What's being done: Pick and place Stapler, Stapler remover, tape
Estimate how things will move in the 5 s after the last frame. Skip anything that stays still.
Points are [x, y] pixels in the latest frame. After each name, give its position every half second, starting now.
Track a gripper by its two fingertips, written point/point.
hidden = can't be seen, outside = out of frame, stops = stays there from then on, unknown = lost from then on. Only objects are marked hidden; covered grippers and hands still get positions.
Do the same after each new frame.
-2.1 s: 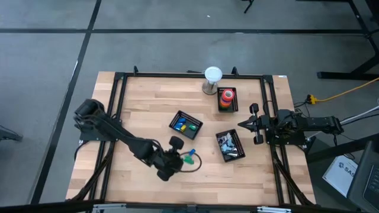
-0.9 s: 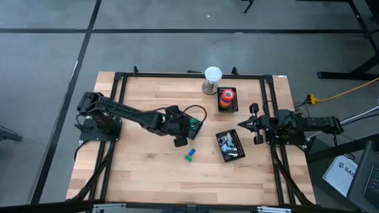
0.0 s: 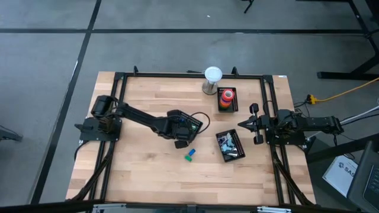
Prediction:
robot's left gripper: [183, 125]/[184, 128] [188, 134]/[189, 137] [196, 156]/[195, 160] [200, 169]/[199, 173] [200, 169]/[198, 173] [193, 162]/[190, 167] [191, 157]/[189, 162] [184, 155]/[183, 160] [184, 154]/[183, 157] [187, 152]/[187, 154] [199, 146]/[199, 148]

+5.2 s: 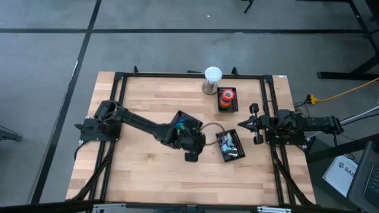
robot's left gripper: [201, 138]/[201, 140] [188, 120]/[189, 122] [182, 119]/[183, 122] [184, 120]/[186, 124] [190, 138]/[191, 143] [194, 147]/[195, 154] [191, 144]/[196, 152] [191, 146]/[196, 153] [192, 146]/[197, 153] [192, 148]/[197, 154] [194, 150]/[195, 152]

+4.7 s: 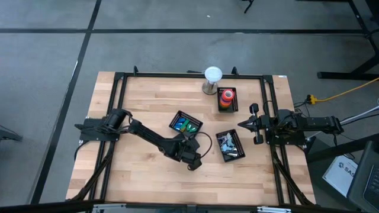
green mini stapler: [185, 123] [185, 123] [185, 123] hidden hidden hidden hidden hidden [181, 136] stops
green staple remover: [189, 127] [189, 127] [189, 127] hidden hidden [189, 127] [189, 127] [187, 133] [185, 140] stops
blue staple remover: hidden hidden [196, 146] hidden hidden hidden hidden hidden hidden [176, 131] [176, 131]
black basket with colorful stationery: [186, 125] [186, 125] [186, 125] [186, 125] [186, 125] [186, 125] [186, 125] [184, 130] [182, 136] stops
robot's left gripper: [192, 148]/[196, 153] [194, 152]/[195, 154] [197, 147]/[198, 150] [190, 132]/[192, 134] [182, 118]/[184, 120] [181, 122]/[183, 124] [180, 122]/[183, 124] [181, 130]/[182, 133] [180, 141]/[180, 144] [167, 137]/[167, 141] [158, 134]/[157, 137]

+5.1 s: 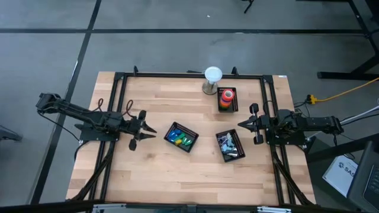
robot's left gripper: [157, 133]/[156, 136] [155, 124]/[154, 127] [153, 113]/[153, 117] stops

